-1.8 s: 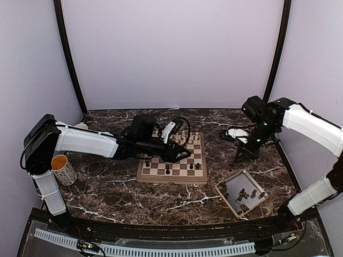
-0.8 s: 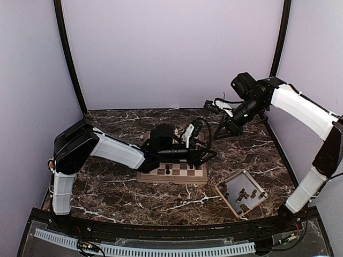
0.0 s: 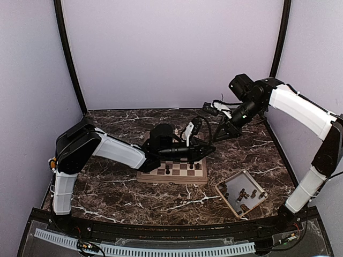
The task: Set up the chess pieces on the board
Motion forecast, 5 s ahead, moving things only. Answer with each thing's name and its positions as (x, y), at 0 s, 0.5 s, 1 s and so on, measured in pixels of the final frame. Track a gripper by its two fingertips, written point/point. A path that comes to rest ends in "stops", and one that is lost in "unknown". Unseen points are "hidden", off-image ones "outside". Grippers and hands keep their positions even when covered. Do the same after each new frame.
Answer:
dark chess king: (211, 143) (211, 140) (210, 140) (212, 142) (207, 150) (191, 152) (180, 162) (177, 168) stops
robot's left gripper: (213, 147)/(215, 149) (214, 148)/(215, 151) (211, 149)/(214, 153) (195, 162)/(198, 167) (175, 154)/(179, 160) (146, 147)/(153, 151) (139, 145)/(146, 149) (137, 146)/(145, 151) (137, 147)/(144, 152) stops
robot's right gripper: (214, 140)/(214, 138) (213, 135)/(214, 133) (213, 135)/(213, 133) (215, 137)/(216, 135) (212, 148)/(212, 146) (190, 148)/(191, 146) (181, 163)/(181, 160) (176, 168)/(177, 165) (176, 168)/(176, 165) (176, 170)/(176, 165) (178, 170)/(178, 164)

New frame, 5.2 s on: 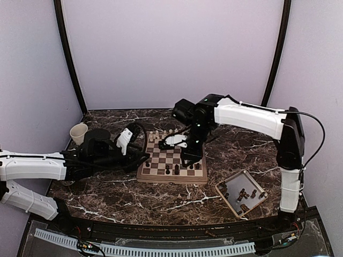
dark chess bishop: (211, 234) (211, 234) (211, 234) (211, 234) (210, 232) (210, 231) (194, 182) (195, 175) (197, 168) (198, 167) (197, 162)
robot's left gripper: (143, 149)/(150, 156) (187, 179)/(188, 190) (201, 217)/(198, 228) (211, 225)/(206, 235) (210, 228)/(208, 232) (195, 204)/(194, 207) (189, 188)/(191, 192) (190, 173)/(193, 176) (192, 167)/(195, 169) (192, 166)/(196, 168) (188, 165)/(196, 170)
robot's right gripper: (185, 166)/(185, 159) (220, 154)/(222, 148) (225, 156)/(228, 151) (223, 156)/(226, 150) (223, 157)/(226, 151) (219, 148)/(222, 143) (212, 161)/(214, 159) (204, 164)/(206, 164) (199, 166)/(199, 166) (197, 165)/(197, 165) (196, 163)/(197, 163)

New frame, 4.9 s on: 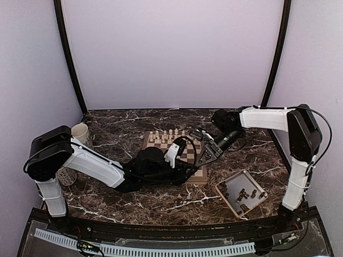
dark chess bishop: (197, 167) (196, 146) (187, 163) (184, 169) stops
robot's left gripper: (191, 165)/(197, 169) (165, 142)/(175, 145) (128, 129)/(138, 128) (129, 134)/(138, 134) (129, 136)/(138, 136) (130, 138)/(139, 137) (130, 138)/(139, 137) (131, 138)/(140, 138) (141, 136)/(148, 138) (145, 138)/(152, 140) (145, 138)/(152, 140)
robot's right gripper: (196, 165)/(196, 165) (198, 147)/(199, 145) (187, 165)/(188, 162) (185, 171)/(185, 167) (185, 173)/(185, 170) (184, 174)/(184, 168) (184, 174)/(184, 168) (183, 173)/(183, 165) (213, 155)/(214, 148) (241, 187)/(241, 177) (243, 198)/(242, 190)

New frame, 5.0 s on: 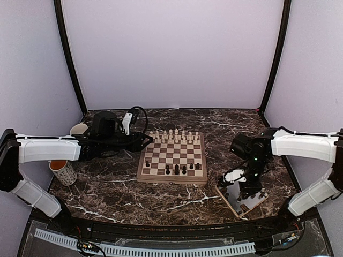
dark chess bishop: (240, 198) (239, 197) (235, 191) (217, 168) (191, 150) (174, 157) (174, 159) (174, 159) (174, 159) (174, 159) (171, 160)
robot's left gripper: (145, 138)/(152, 140) (145, 138)/(152, 140) (145, 139)/(152, 140) (141, 141)/(149, 142) (132, 141)/(140, 143) (130, 142)/(138, 144) (136, 146)/(144, 149) (163, 149)/(169, 153) (171, 154)/(177, 159) (174, 157)/(177, 159) (171, 156)/(173, 157)
robot's right gripper: (243, 198)/(242, 190) (241, 197)/(240, 191) (236, 195)/(236, 192) (221, 165)/(221, 163) (188, 148)/(189, 145) (173, 158)/(174, 155) (174, 156)/(176, 150) (202, 149)/(204, 145) (208, 154)/(210, 149) stops

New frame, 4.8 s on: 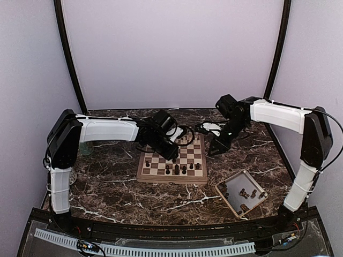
dark chess bishop: (174, 158) (163, 163) (159, 167) stops
dark chess pawn: (246, 195) (246, 195) (246, 195) (246, 195) (246, 195) (246, 195) (246, 195) (244, 192) (242, 187) (233, 170) (211, 148)
dark chess pawn: (242, 192) (242, 192) (242, 192) (242, 192) (242, 192) (242, 192) (242, 192) (241, 190) (239, 187) (235, 186) (234, 186)
robot's left gripper: (175, 155)/(177, 157) (160, 158)/(163, 159) (159, 165)/(161, 166) (160, 164)/(163, 166) (160, 165)/(165, 168) (157, 152)/(163, 155) (165, 137)/(171, 140) (166, 137)/(172, 140) (166, 138)/(173, 141) (166, 141)/(172, 144) (155, 142)/(161, 145)
robot's right gripper: (209, 155)/(211, 150) (209, 155)/(211, 150) (209, 155)/(211, 150) (209, 155)/(211, 150) (209, 155)/(211, 150) (220, 153)/(222, 147) (242, 185)/(244, 179) (243, 191)/(244, 186) (240, 187)/(241, 185) (233, 170)/(233, 168) (213, 147)/(214, 145)

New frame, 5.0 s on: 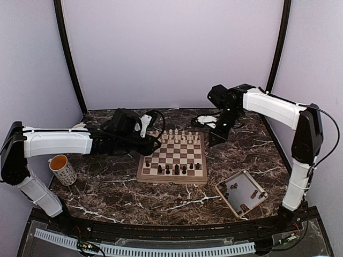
dark chess pawn: (209, 146) (201, 153) (192, 159) (184, 166) stops
dark chess pawn: (234, 186) (234, 186) (234, 186) (234, 186) (234, 186) (234, 186) (234, 186) (234, 186) (234, 186) (234, 185) (225, 172)
robot's left gripper: (154, 142)/(161, 145) (145, 138)/(153, 140) (144, 139)/(151, 142) (145, 139)/(152, 142) (145, 140)/(152, 143) (146, 139)/(154, 142) (155, 139)/(162, 142) (160, 143)/(166, 146) (160, 144)/(166, 147) (160, 145)/(166, 147) (163, 144)/(169, 147)
robot's right gripper: (210, 145)/(211, 143) (182, 157)/(183, 155) (183, 165)/(183, 162) (184, 166)/(184, 162) (184, 167)/(185, 163) (191, 156)/(192, 150) (231, 168)/(231, 162) (238, 183)/(237, 177) (235, 186)/(235, 180) (236, 187)/(236, 183) (226, 175)/(227, 171)

